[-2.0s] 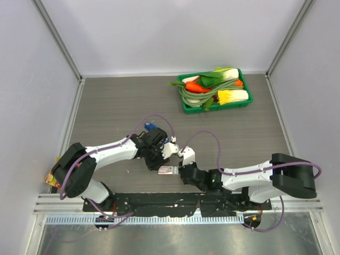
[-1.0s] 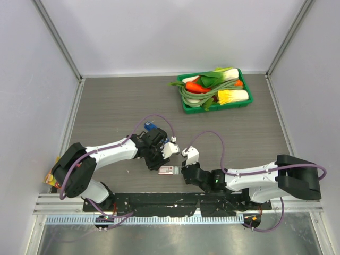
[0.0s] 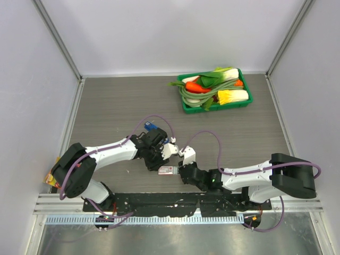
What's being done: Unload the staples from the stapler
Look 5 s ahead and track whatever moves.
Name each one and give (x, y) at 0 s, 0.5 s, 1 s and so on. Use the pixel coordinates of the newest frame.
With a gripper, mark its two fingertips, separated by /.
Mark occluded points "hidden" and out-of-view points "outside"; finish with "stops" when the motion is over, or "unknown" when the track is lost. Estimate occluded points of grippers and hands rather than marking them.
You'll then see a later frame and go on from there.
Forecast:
robot's left gripper: (156, 164)/(158, 170) (156, 164)/(158, 170) (156, 164)/(158, 170) (156, 164)/(158, 170) (156, 164)/(158, 170) (156, 164)/(158, 169) (152, 159)/(154, 164) (154, 157)/(156, 162) stops
robot's right gripper: (179, 171)/(181, 170) (178, 171)/(180, 170) (177, 170)/(179, 169) (175, 170)/(176, 169) (174, 170)/(176, 169) (176, 170)/(177, 169) (173, 168)/(174, 167) (176, 171)/(179, 168) (175, 167)/(175, 166) (175, 168)/(175, 168) (174, 169)/(174, 169)

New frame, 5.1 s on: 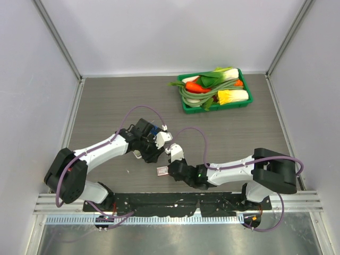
robot's right gripper: (173, 169)/(173, 169) (169, 167)/(169, 167) (170, 166)/(170, 166) (172, 165)/(172, 165) (172, 165)/(173, 165) (171, 164)/(172, 164) (181, 166)/(181, 166) (181, 167)/(181, 167) (178, 167)/(178, 167) stops

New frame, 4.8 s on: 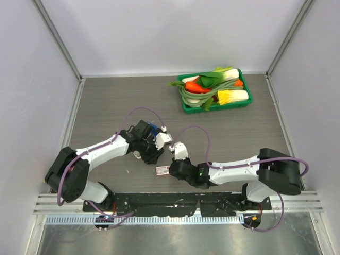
robot's left gripper: (154, 158)/(156, 163) (154, 158)/(156, 163) (154, 159)/(156, 163) (154, 159)/(156, 163) (153, 160)/(155, 165) (152, 162)/(154, 167) (154, 164)/(155, 169) (156, 166)/(157, 171) (157, 164)/(159, 170) stops
robot's right gripper: (177, 167)/(179, 167) (175, 168)/(176, 167) (174, 170)/(175, 169) (173, 165)/(174, 164) (186, 168)/(187, 167) (180, 167)/(182, 167) (180, 168)/(182, 168) (179, 169)/(180, 169) (176, 169)/(177, 169) (174, 169)/(177, 168) (179, 170)/(182, 169)

